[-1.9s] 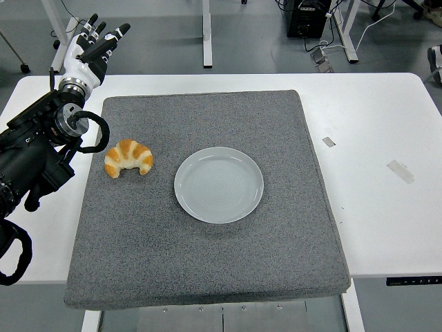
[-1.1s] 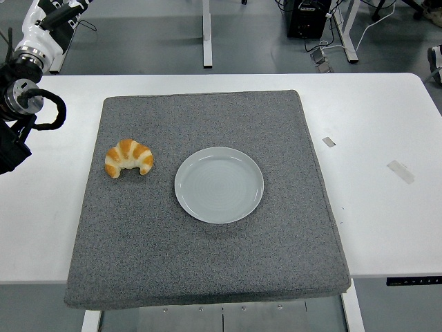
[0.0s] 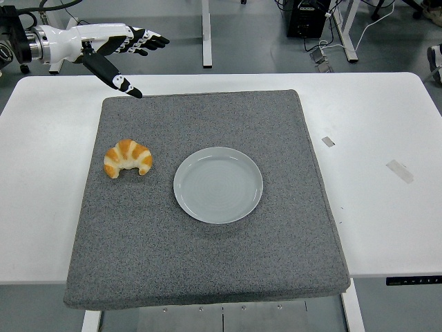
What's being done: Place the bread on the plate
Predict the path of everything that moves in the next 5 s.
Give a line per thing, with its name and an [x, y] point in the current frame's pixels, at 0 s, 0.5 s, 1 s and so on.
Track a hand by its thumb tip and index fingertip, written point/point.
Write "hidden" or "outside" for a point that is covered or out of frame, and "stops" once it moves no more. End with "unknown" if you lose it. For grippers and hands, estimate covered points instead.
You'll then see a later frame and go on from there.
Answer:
croissant bread: [128, 157] [128, 157] [128, 157] [128, 157] [128, 157] [128, 157] [126, 158] [125, 154] [122, 138] [130, 90] [160, 44]
white and black robot hand: [141, 96]/[168, 41] [127, 123]/[161, 74] [111, 151]/[149, 110] [120, 162]/[157, 124] [127, 172]/[164, 135] [123, 176]/[160, 140] [128, 165]/[151, 148] [128, 158]/[148, 145] [126, 141]/[145, 129] [134, 93]/[154, 80] [164, 47]/[185, 32]

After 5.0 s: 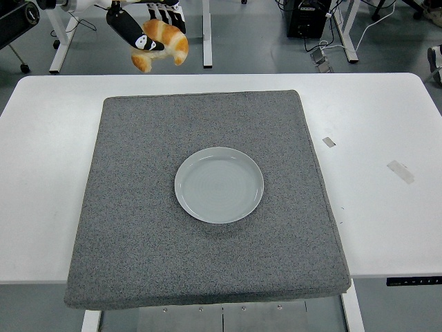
croissant bread: [160, 44] [199, 62] [217, 107] [219, 146] [220, 167] [218, 174] [215, 176] [219, 175] stops
white and black robot hand: [164, 47]/[185, 32] [204, 67]/[226, 53] [222, 112]/[245, 101] [223, 151]/[247, 143] [224, 171]/[247, 165] [221, 178]/[243, 172] [220, 180]/[241, 174] [219, 179]/[246, 170] [218, 178]/[255, 160] [221, 149]/[262, 107] [212, 77]/[220, 23]

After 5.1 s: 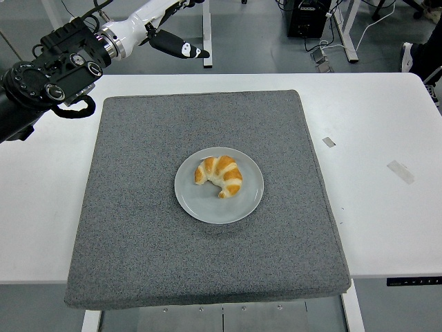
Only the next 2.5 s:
white and black robot hand: [209, 55]/[204, 0] [193, 22]/[160, 0] [166, 3]/[122, 0] [139, 11]/[99, 14] [123, 32]/[94, 40] [121, 38]/[93, 48]

